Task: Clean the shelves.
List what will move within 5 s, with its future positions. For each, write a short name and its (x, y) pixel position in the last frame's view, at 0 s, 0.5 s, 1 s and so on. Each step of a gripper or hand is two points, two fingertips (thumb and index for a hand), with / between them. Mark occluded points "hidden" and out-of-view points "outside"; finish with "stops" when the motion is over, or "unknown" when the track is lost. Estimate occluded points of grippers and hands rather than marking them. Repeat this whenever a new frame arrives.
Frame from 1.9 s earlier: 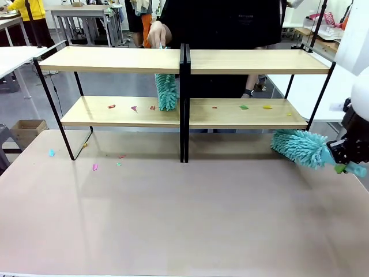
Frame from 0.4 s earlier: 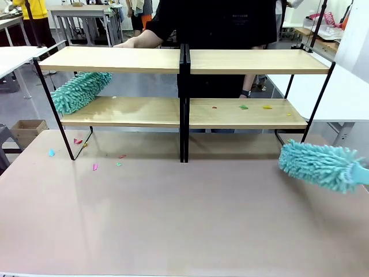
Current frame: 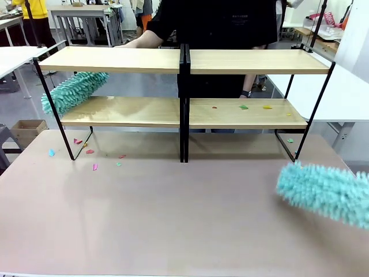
teal microfiber duster with handle: (340, 197) (339, 216) (340, 221) (340, 222) (334, 213) (326, 203) (318, 192) (306, 194) (294, 197) (284, 200) (281, 207)
teal microfiber duster: (82, 86) (89, 75) (152, 83) (170, 116) hidden hidden hidden hidden hidden (193, 103) (197, 68)
hand on the left: (111, 49)/(111, 55) (119, 45)/(118, 51) (144, 72)/(140, 77) (160, 106)/(156, 110) (163, 116)/(160, 121) (163, 121)/(161, 126) (163, 125)/(162, 131) (170, 112)/(168, 117) (176, 98)/(174, 103) (181, 79)/(179, 85) (181, 40)/(178, 47)
hand on the right: (237, 111)/(240, 118) (237, 111)/(240, 119) (234, 112)/(237, 119) (230, 111)/(232, 118) (231, 113)/(233, 121) (233, 117)/(236, 125) (236, 121)/(238, 129) (240, 119)/(242, 127) (243, 116)/(246, 124) (246, 114)/(249, 122) (247, 114)/(249, 122)
robot's left gripper: outside outside (0, 84)/outside (0, 84)/outside (0, 84)/outside (0, 84)/outside (41, 113)/(43, 109) (69, 164)/(71, 181) stops
robot's right gripper: outside outside outside outside outside outside outside (353, 181)/(355, 180) (355, 189)/(358, 186) (349, 188)/(352, 178) (366, 152)/(368, 137)

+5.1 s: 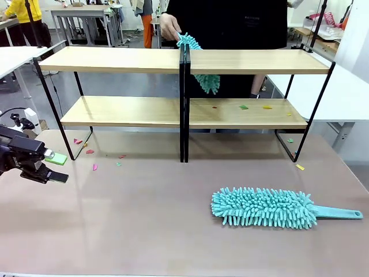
teal microfiber duster: (198, 61) (199, 75) (212, 84) (234, 90) (256, 93) (280, 94) (274, 88) (225, 87) hidden hidden hidden
small red paper scrap: (214, 107) (214, 107) hidden hidden hidden hidden (284, 148) stops
green paper scrap: (244, 107) (244, 107) hidden hidden hidden hidden (306, 142) stops
yellow paper scrap: (268, 107) (268, 107) (268, 107) (268, 107) hidden hidden (288, 140) stops
small yellow paper scrap: (289, 114) (289, 114) (289, 114) (289, 114) (289, 114) hidden (303, 151) stops
hand on the left: (180, 32)/(178, 39) (196, 43)/(191, 48) (210, 52)/(204, 56) (222, 59)/(216, 63) (237, 69)/(232, 76) (254, 75)/(247, 80) (244, 72)/(238, 76) (201, 81)/(196, 85) (184, 101)/(181, 106) (167, 121)/(166, 127) (165, 125)/(164, 131)
hand on the right: (247, 114)/(249, 122) (246, 114)/(248, 121) (246, 114)/(249, 121) (248, 114)/(250, 121) outside outside outside (248, 114)/(250, 122) (242, 120)/(245, 127) (237, 126)/(240, 132) (238, 128)/(241, 133)
robot's right gripper: (368, 146)/outside (368, 161)/outside (368, 155)/outside stops

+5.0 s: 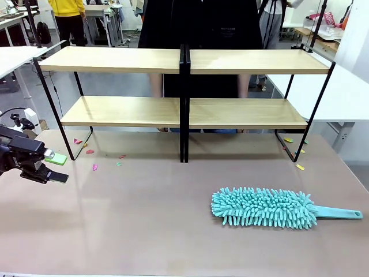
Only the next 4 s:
hand on the left: (165, 125)/(164, 131) (167, 124)/(166, 130) (178, 124)/(177, 130) outside (181, 123)/(179, 129) (178, 125)/(176, 131) (175, 126)/(173, 132) stops
hand on the right: (238, 128)/(241, 133) (241, 126)/(242, 132) (248, 126)/(245, 132) (260, 126)/(257, 133) (251, 127)/(247, 133) (243, 127)/(240, 133) (239, 128)/(237, 133) stops

